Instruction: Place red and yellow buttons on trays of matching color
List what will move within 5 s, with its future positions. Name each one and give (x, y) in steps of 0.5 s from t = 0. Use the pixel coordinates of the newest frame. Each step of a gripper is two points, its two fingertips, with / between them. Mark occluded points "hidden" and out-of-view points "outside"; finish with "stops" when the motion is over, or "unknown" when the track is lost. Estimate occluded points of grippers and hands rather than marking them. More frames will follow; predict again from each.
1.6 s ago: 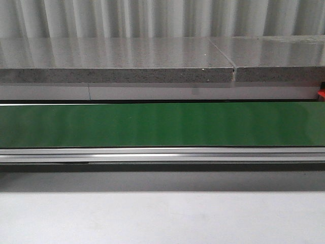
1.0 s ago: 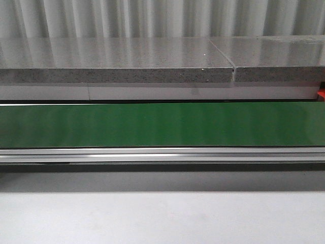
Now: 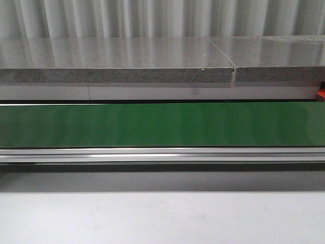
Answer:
red push button: hidden hidden hidden (0, 105) (6, 103) (21, 102) (36, 102) (50, 102) (64, 102) (79, 102) (94, 101)

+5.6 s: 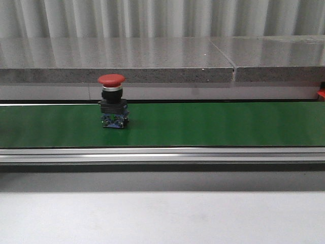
red push button: (113, 101) (129, 101) (145, 101) (159, 101) (176, 101) (191, 101) (206, 101) (223, 100) (239, 100) (253, 100) (270, 100)
yellow push button: hidden hidden (0, 112) (0, 105) (9, 103) (22, 103) (36, 103) (53, 103) (69, 103) (83, 103) (99, 102)
black gripper: outside outside outside outside outside outside outside outside (324, 36)/(324, 41) (263, 72)/(307, 77) (250, 94)/(288, 96)

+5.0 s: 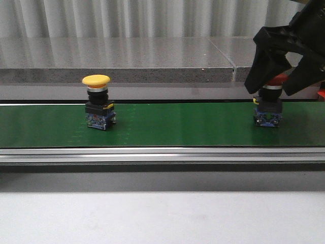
red push button: (270, 100) (281, 63) hidden hidden hidden hidden hidden hidden hidden hidden hidden
yellow push button: (99, 102) (114, 102) (129, 102) (145, 102) (160, 102) (176, 101) (192, 101) (207, 101) (222, 101) (238, 101) (254, 101)
black gripper: (250, 94)/(288, 96) (267, 57)/(294, 55) outside outside outside outside outside outside outside outside outside

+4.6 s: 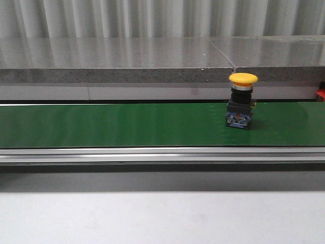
yellow push button: (242, 101) (256, 101) (274, 101) (291, 100) (306, 100) (315, 100) hidden hidden hidden hidden hidden
black gripper: outside outside outside (312, 86)/(324, 90) (290, 97)/(324, 95) (299, 94)/(324, 93) outside outside outside outside outside

